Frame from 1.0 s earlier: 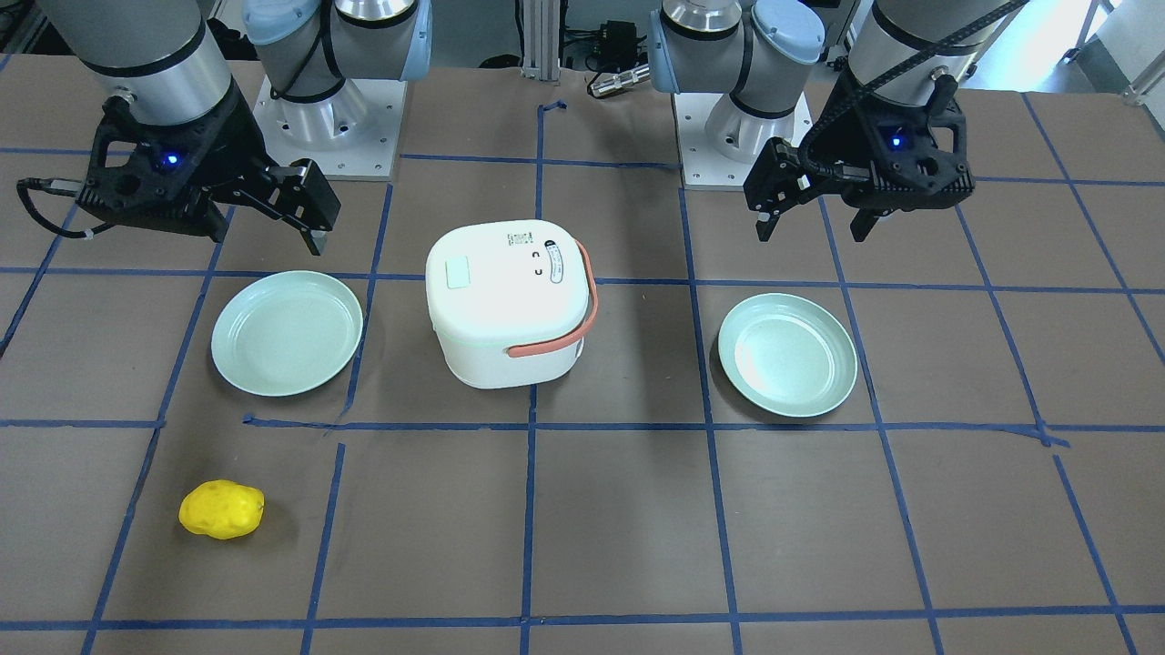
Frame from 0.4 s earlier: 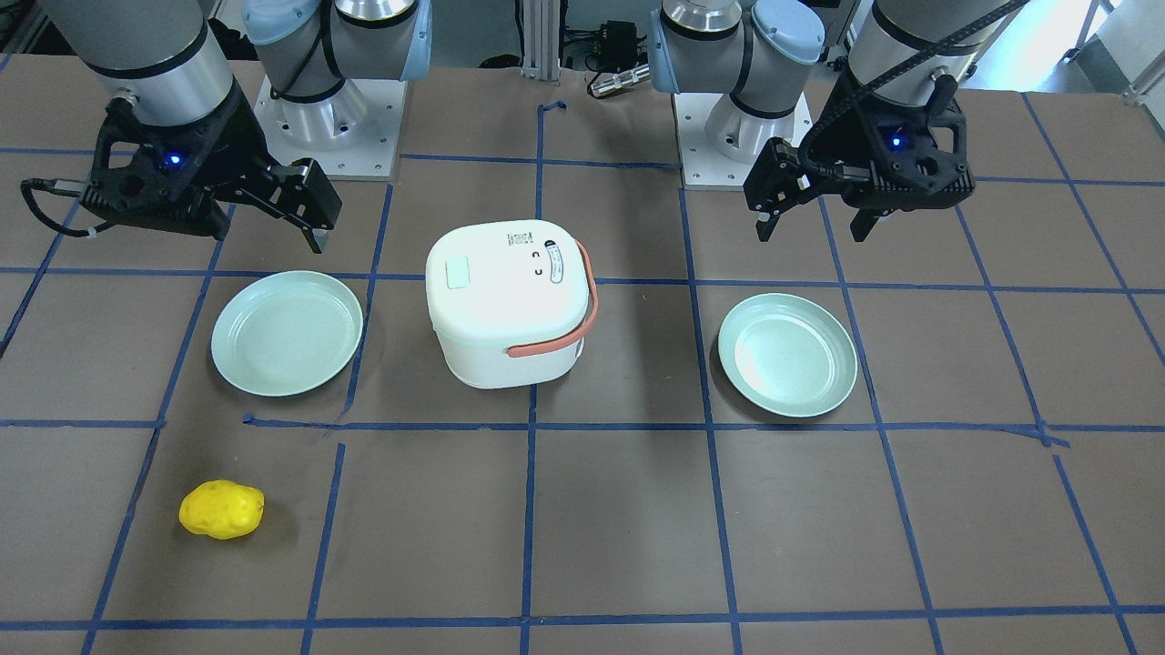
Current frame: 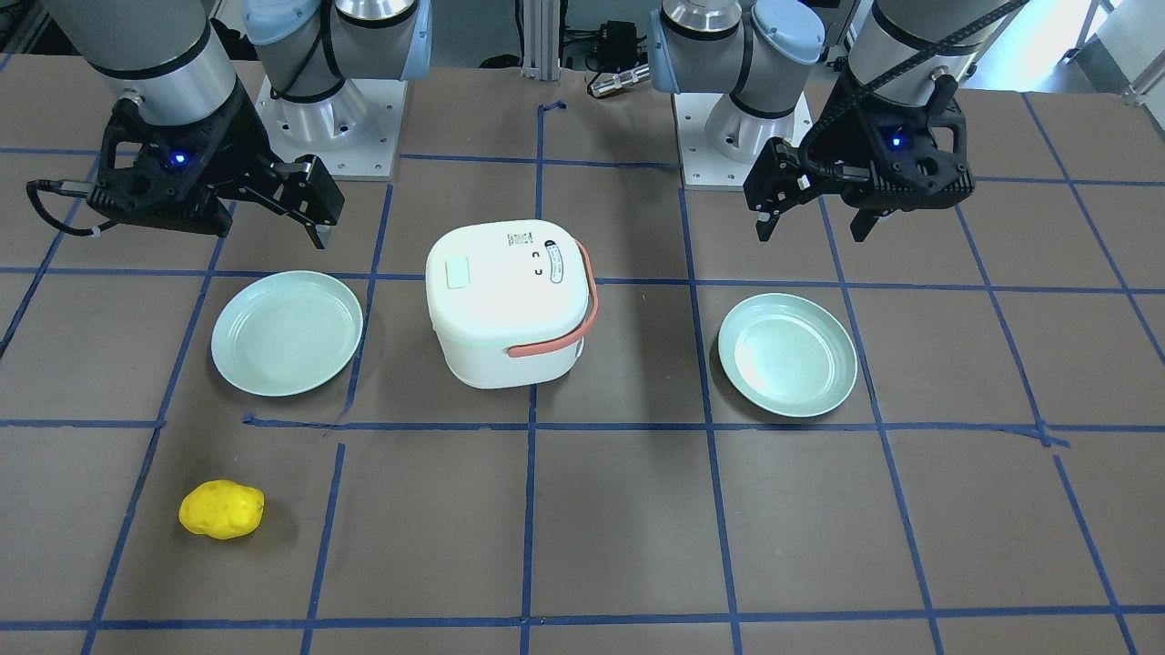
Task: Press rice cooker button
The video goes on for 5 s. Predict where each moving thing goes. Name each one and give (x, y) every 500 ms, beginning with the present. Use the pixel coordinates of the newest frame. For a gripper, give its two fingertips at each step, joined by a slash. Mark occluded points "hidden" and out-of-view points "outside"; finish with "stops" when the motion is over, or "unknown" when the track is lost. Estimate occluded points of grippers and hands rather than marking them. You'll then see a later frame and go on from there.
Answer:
robot's right gripper: (319, 242)/(230, 230) (320, 242)/(231, 230) (323, 243)/(235, 231) (325, 248)/(267, 241) (357, 249)/(356, 249) (411, 259)/(411, 259) (438, 267)/(438, 267) (450, 271)/(450, 271) stops

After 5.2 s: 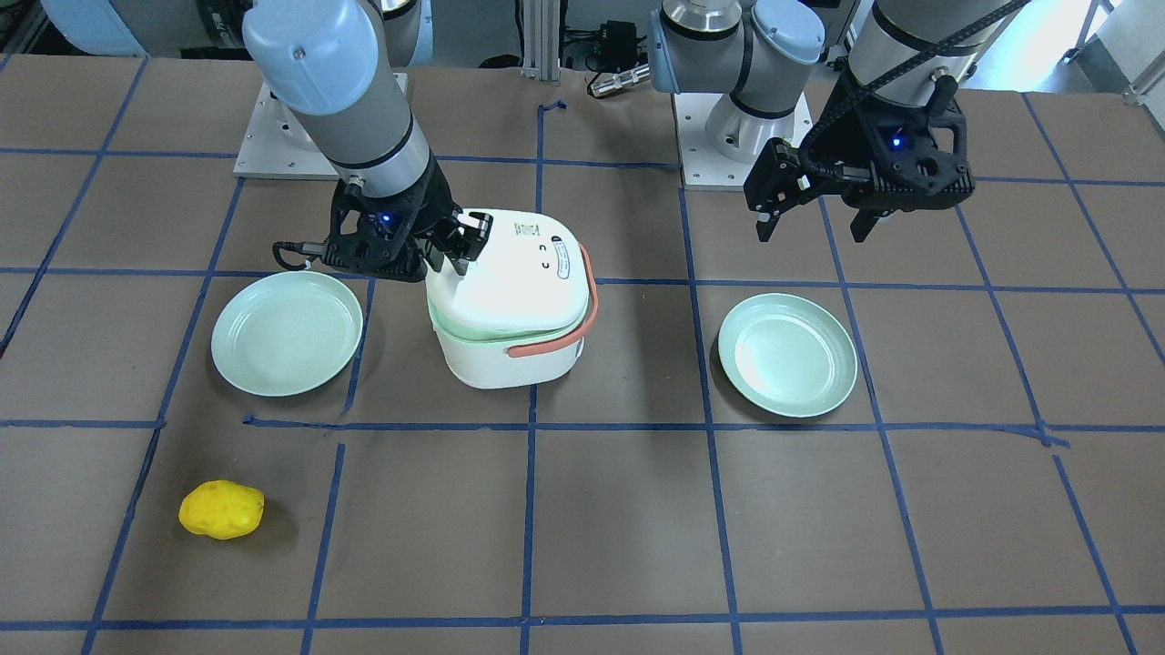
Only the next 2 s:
white rice cooker lid: (508, 271) (544, 245) (577, 220) stops
robot's right gripper: (453, 269)/(446, 268) (463, 264)/(387, 246) (400, 267)/(314, 252) (335, 258)/(242, 252) (298, 244)/(204, 239)

